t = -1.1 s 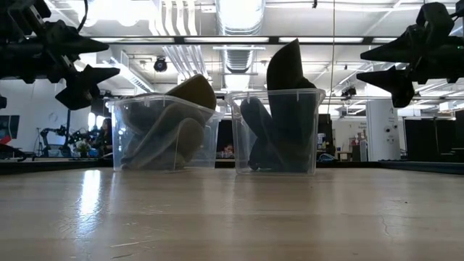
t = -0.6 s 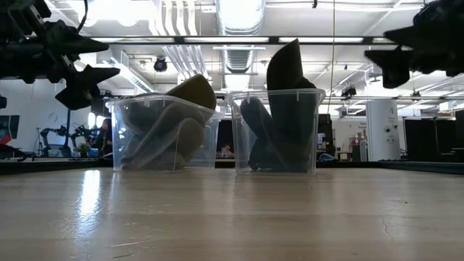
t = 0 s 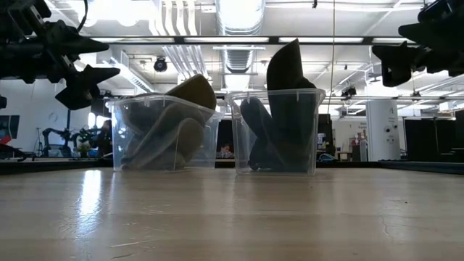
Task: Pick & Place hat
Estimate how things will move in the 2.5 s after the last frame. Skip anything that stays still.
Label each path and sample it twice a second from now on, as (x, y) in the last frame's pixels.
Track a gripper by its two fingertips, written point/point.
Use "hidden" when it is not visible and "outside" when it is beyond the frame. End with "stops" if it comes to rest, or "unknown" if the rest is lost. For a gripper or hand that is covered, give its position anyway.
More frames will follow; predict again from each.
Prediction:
robot's right gripper: (398, 32)/(373, 49) (398, 41)/(374, 55) stops

